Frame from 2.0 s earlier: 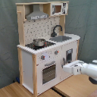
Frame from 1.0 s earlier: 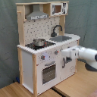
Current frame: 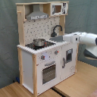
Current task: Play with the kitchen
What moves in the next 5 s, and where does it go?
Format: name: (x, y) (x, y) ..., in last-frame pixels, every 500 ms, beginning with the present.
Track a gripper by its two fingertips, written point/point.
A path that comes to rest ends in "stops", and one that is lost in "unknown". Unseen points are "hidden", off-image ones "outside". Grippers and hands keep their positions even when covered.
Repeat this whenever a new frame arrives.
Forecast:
gripper: (63, 35)/(70, 34) (65, 30)/(71, 28) (65, 25)/(72, 23) (64, 23)/(70, 21) (61, 21)/(68, 20) (59, 19)/(65, 18) (56, 16)/(63, 16) (55, 14)/(61, 14) (52, 13)/(58, 12) (50, 12)/(56, 12) (51, 8)/(57, 8)

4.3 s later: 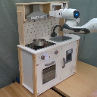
gripper: (50, 12)/(56, 12) (50, 10)/(56, 10) (52, 8)/(58, 8) (53, 11)/(59, 11) (54, 14)/(60, 14) (55, 18)/(61, 18) (55, 23)/(61, 22) (53, 28)/(59, 27) (51, 33)/(57, 33) (51, 39)/(57, 39) (53, 43)/(58, 43)

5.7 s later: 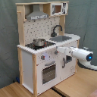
gripper: (57, 47)/(62, 47) (60, 50)/(65, 50) (61, 54)/(66, 54) (61, 54)/(66, 56) (60, 52)/(64, 53) (58, 51)/(62, 52) (55, 51)/(59, 52) (53, 56)/(57, 58) (55, 58)/(59, 61) (56, 58)/(59, 62) (57, 59)/(59, 64)

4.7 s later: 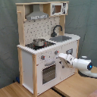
gripper: (56, 57)/(59, 62) (57, 60)/(59, 65) (57, 63)/(60, 69) (58, 63)/(60, 70) (58, 60)/(59, 67) (57, 57)/(57, 65) (56, 58)/(56, 66) (58, 58)/(58, 65) (58, 58)/(59, 65) (57, 58)/(59, 65) (57, 58)/(59, 64)

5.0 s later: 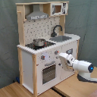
gripper: (57, 58)/(59, 64) (55, 58)/(58, 63) (53, 58)/(57, 62) (51, 59)/(55, 61) (48, 59)/(53, 60) (46, 59)/(51, 58) (44, 58)/(49, 57) (43, 59)/(48, 56) (41, 59)/(46, 56) (41, 60)/(46, 58) (43, 63)/(48, 61)

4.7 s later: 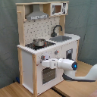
gripper: (41, 61)/(46, 60) (44, 62)/(49, 61) (47, 56)/(52, 56) (47, 47)/(52, 49) (46, 41)/(52, 44) (46, 37)/(51, 41) (45, 34)/(50, 39) (43, 33)/(48, 40) (41, 33)/(46, 40) (40, 32)/(44, 40) (39, 30)/(43, 39)

